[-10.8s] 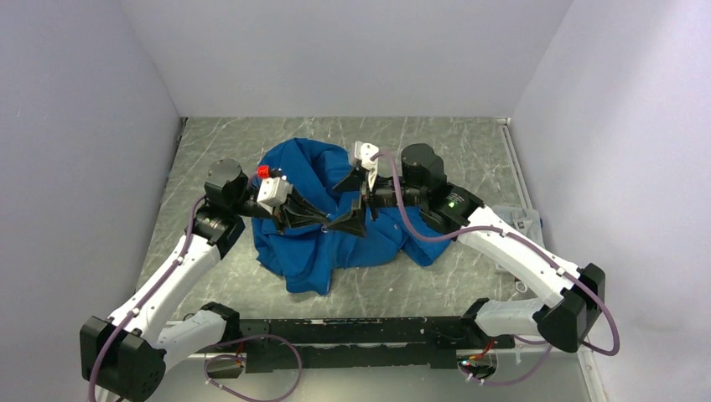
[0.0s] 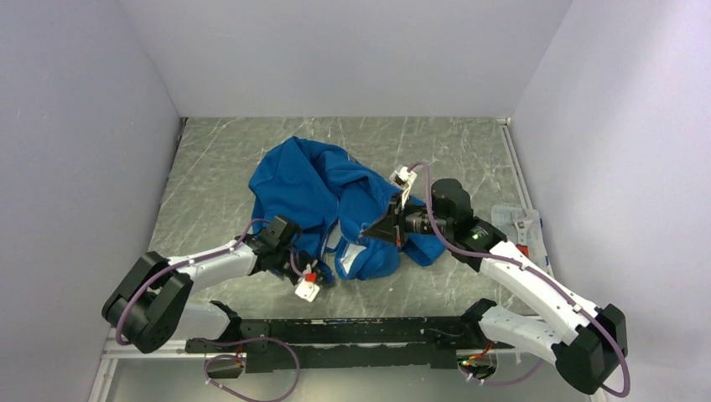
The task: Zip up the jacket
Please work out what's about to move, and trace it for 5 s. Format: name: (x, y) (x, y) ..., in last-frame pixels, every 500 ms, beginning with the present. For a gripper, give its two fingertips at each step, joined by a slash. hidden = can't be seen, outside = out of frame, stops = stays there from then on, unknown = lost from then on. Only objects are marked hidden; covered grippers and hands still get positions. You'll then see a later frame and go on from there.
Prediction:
robot's left gripper: (324, 275)/(324, 275) (278, 149)/(278, 149) (312, 195)/(312, 195) (316, 203)/(316, 203) (316, 203)/(316, 203) (319, 202)/(319, 202) (318, 196)/(318, 196) stops
robot's right gripper: (364, 231)/(365, 230) (340, 192)/(340, 191) (339, 213)/(339, 213) (340, 216)/(340, 215) (337, 206)/(337, 205) (334, 206)/(334, 206) (336, 203)/(336, 203) stops

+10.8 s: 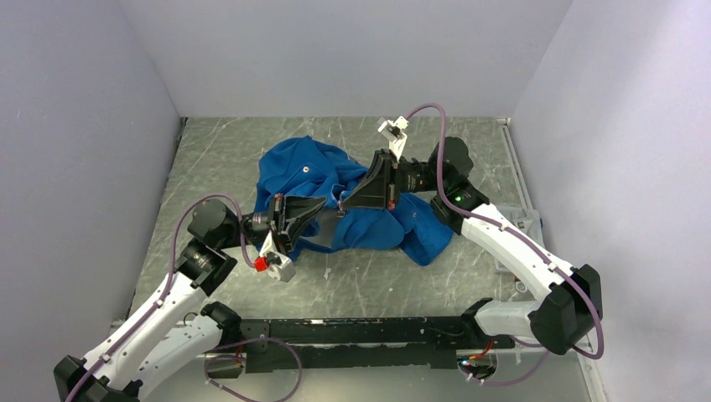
robot's left gripper: (327, 201)/(327, 201) (329, 210)/(329, 210) (329, 222)/(329, 222) (329, 235)/(329, 235) (329, 232)/(328, 237) (326, 236)/(326, 236) (336, 209)/(336, 209) (328, 273)/(325, 277) (332, 276)/(318, 298) (343, 290)/(331, 307) (350, 286)/(340, 301)
robot's right gripper: (341, 202)/(341, 202) (340, 212)/(340, 212) (341, 222)/(341, 222) (338, 236)/(338, 236) (337, 238)/(337, 238) (338, 235)/(338, 234) (345, 219)/(345, 219) (371, 207)/(371, 207) (374, 204)/(374, 203) (379, 207)/(379, 207) (383, 208)/(383, 208)

